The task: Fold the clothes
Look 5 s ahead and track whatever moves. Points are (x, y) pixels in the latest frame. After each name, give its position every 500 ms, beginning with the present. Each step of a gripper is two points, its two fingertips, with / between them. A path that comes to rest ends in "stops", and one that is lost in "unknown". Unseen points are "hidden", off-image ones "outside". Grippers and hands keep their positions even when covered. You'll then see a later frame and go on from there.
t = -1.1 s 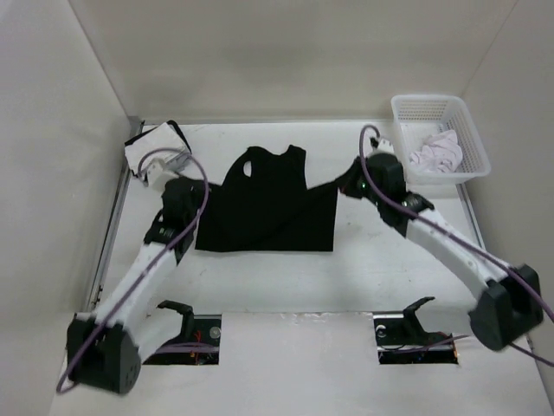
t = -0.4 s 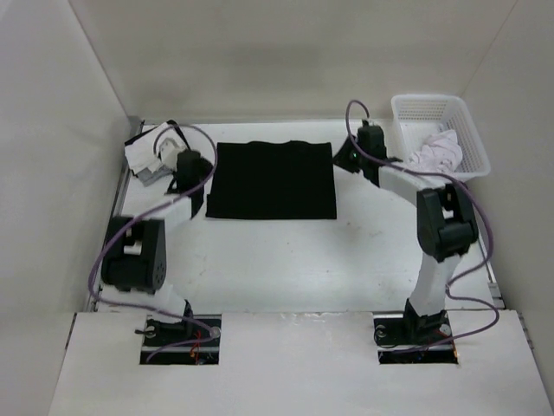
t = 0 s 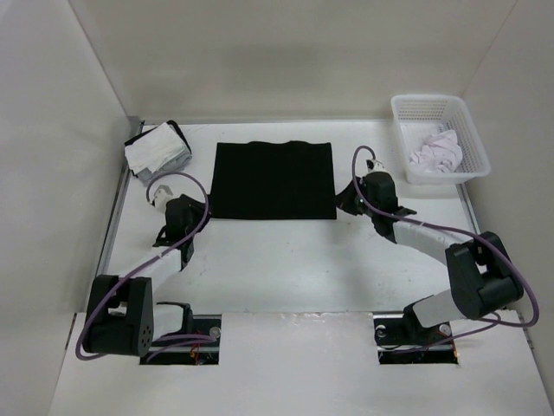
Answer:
black tank top: (273, 181) (273, 181) (273, 181) (273, 181) (273, 181) (273, 181) (273, 181) (272, 184) (269, 215) (272, 241) (275, 219)
robot's left gripper: (204, 211)/(209, 205) (207, 219)/(211, 213) (207, 216)/(208, 214) (203, 216)/(208, 208) (205, 214)/(207, 210) (206, 214)/(207, 212) (206, 213)/(207, 211) (206, 210)/(207, 208) (167, 174)/(168, 173) (189, 190)/(190, 188) (205, 172)/(206, 171)
robot's right gripper: (333, 198)/(333, 198) (333, 207)/(338, 209) (333, 216)/(340, 220) (331, 214)/(338, 218) (332, 217)/(337, 220) (333, 218)/(334, 219) (332, 214)/(336, 216) (333, 216)/(333, 216) (360, 190)/(360, 190) (350, 188)/(350, 188) (340, 168)/(340, 168)

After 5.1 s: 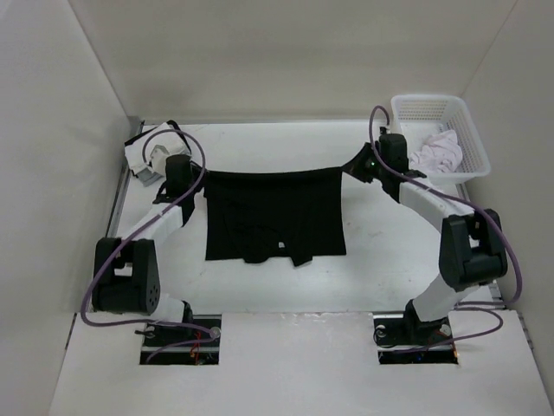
black tank top: (275, 214) (275, 222) (275, 224) (275, 225) (283, 225) (305, 221) (294, 224) (290, 223) stops
robot's left gripper: (204, 170)/(205, 169) (198, 206)/(199, 205) (196, 227)/(197, 224) (197, 229)/(200, 224) (231, 220)/(235, 217) (254, 217)/(259, 215) (231, 208)/(235, 205) (233, 215)/(237, 211) (271, 219)/(274, 217) (265, 229)/(268, 227) (252, 211)/(258, 208)
robot's right gripper: (341, 168)/(341, 168) (350, 209)/(350, 209) (343, 245)/(343, 245) (342, 239)/(350, 244) (341, 231)/(341, 231) (356, 196)/(356, 196) (281, 199)/(281, 199) (265, 216)/(267, 215) (292, 208)/(292, 208) (300, 234)/(300, 234) (303, 214)/(308, 215)

